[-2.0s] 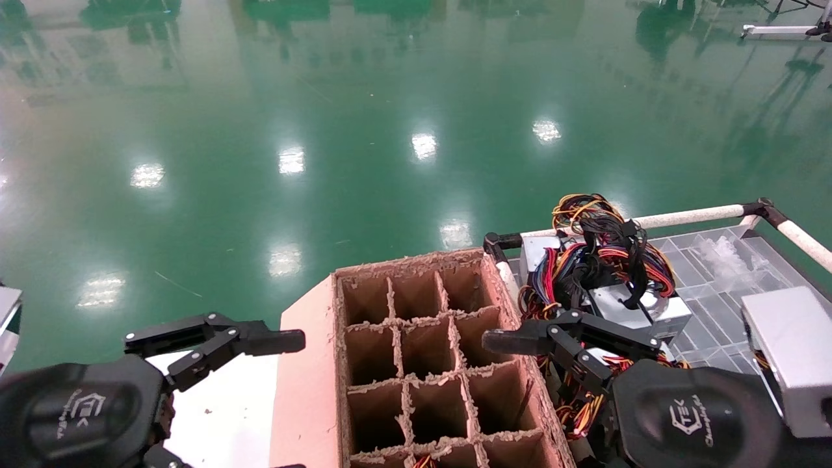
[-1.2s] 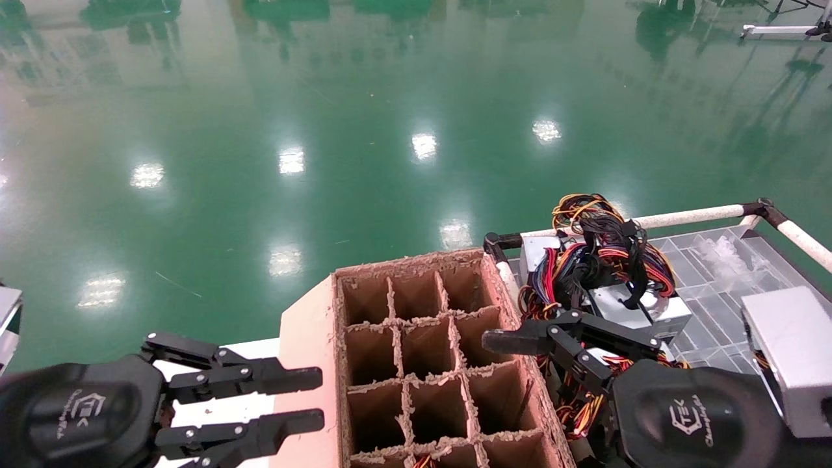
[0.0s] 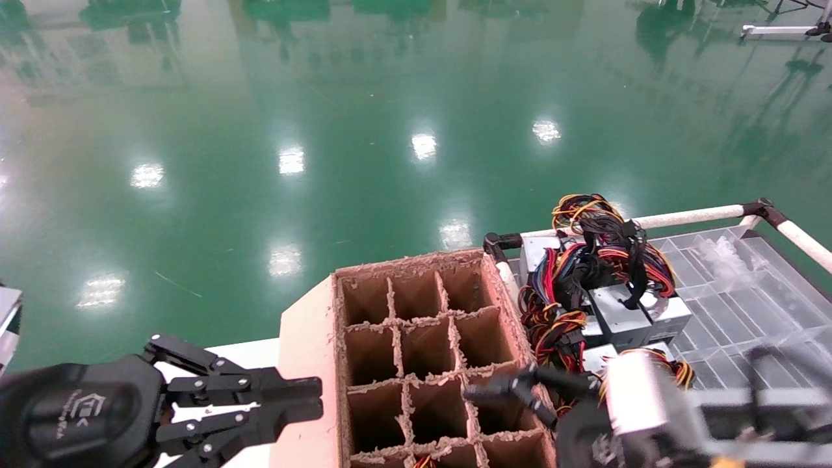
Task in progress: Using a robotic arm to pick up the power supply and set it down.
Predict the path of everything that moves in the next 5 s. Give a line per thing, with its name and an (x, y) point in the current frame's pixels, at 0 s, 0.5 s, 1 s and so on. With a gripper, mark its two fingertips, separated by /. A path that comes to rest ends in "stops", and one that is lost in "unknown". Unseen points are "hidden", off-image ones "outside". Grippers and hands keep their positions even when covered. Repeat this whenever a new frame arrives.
grey power supply with coloured cables: (425, 463) (425, 463) (425, 463) (425, 463) (429, 462) (454, 438) (517, 329) (654, 222) (755, 260) (724, 302) (714, 330)
robot's left gripper: (320, 399)/(320, 389) (318, 417)/(318, 373) (307, 453)/(307, 348) outside/(297, 335) stops
robot's right gripper: outside/(473, 426) outside/(443, 463) outside/(444, 463) outside outside (470, 444)/(471, 438) (551, 240)/(552, 235) (719, 136)/(721, 132) (810, 188)/(813, 184) (765, 251)/(767, 248) (737, 281)/(738, 278)

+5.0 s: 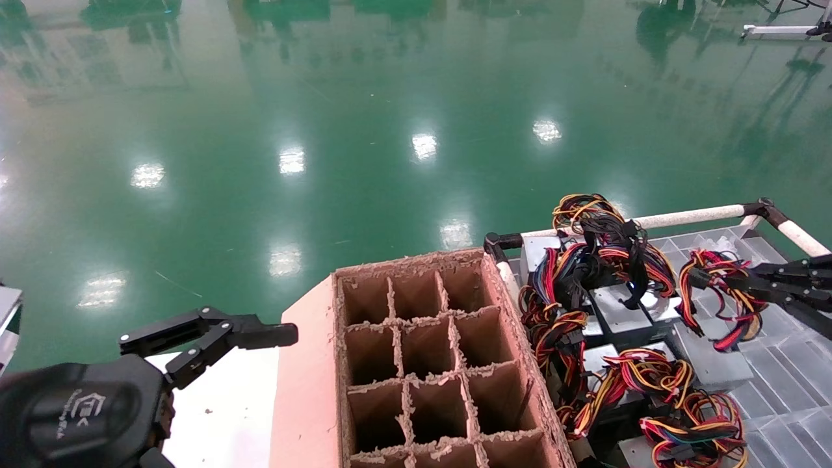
grey power supply with coloured cables: (714, 330) (712, 321) (699, 315) (712, 321) (725, 327) (728, 324) (723, 317) (718, 309) (714, 315) (718, 326) (731, 344)
robot's right gripper: (737, 281)/(738, 278) (738, 263)/(740, 261) (733, 246)/(735, 244) (730, 265)/(733, 264) (783, 277)/(786, 277) (796, 263)/(799, 264) (776, 261)/(778, 261) (781, 247)/(783, 247) (758, 262)/(760, 262) (763, 304)/(766, 303) (803, 347)/(806, 346)

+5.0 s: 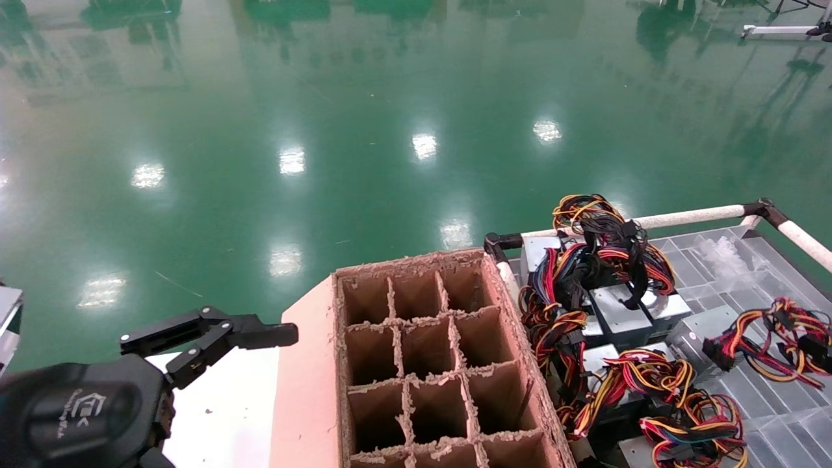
grey power supply with coloured cables: (731, 344) (748, 368) (754, 377) (754, 371) (729, 354) (715, 347) (732, 355) (750, 354) (745, 354) (712, 354) (709, 354)
robot's right gripper: (803, 347)/(806, 346) outside outside (810, 330)/(812, 327) (775, 317)/(777, 314) (748, 328)/(749, 324) (800, 341)/(801, 338) outside (820, 304)/(822, 301) (756, 327)/(757, 324) (747, 340)/(749, 335)

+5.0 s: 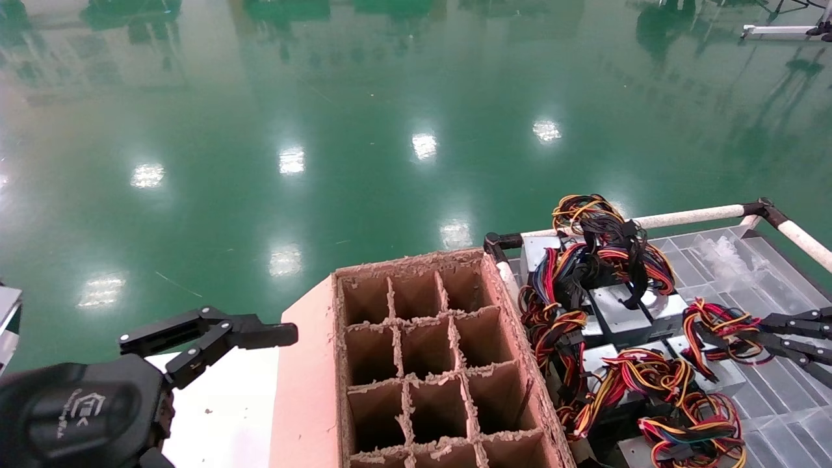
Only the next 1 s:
robot's right gripper: (747, 340)/(749, 335) (726, 310)/(733, 293) (682, 290)/(698, 255)

